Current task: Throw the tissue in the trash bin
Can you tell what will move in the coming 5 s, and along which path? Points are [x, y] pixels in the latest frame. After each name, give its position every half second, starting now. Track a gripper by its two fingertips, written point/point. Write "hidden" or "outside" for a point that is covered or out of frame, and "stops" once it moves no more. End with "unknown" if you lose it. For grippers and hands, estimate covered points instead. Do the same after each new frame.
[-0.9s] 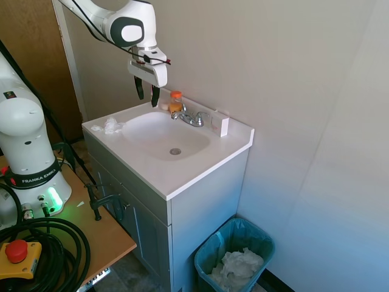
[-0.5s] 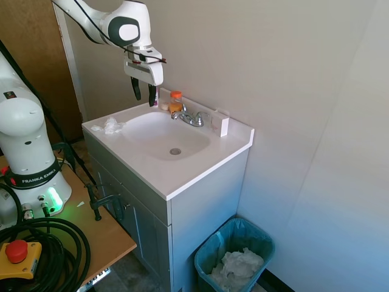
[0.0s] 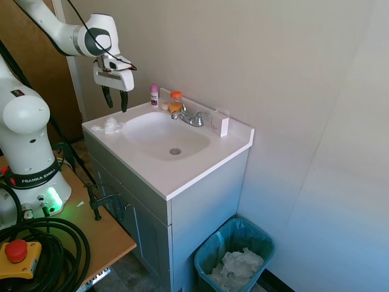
crumpled white tissue: [109, 127] [109, 127] [109, 127] [115, 124] [120, 121] [178, 102] [222, 145] [241, 185] [243, 198] [240, 213] [232, 244]
robot gripper: [111, 108]/[124, 112] [110, 115]/[121, 120] [108, 122]/[119, 128] [114, 121]/[121, 125] [121, 120]/[124, 122] [176, 101]/[178, 102] [222, 142]/[222, 145] [240, 181]/[241, 184] [243, 193]/[244, 196] [244, 193]/[244, 199] [239, 179]/[239, 189]

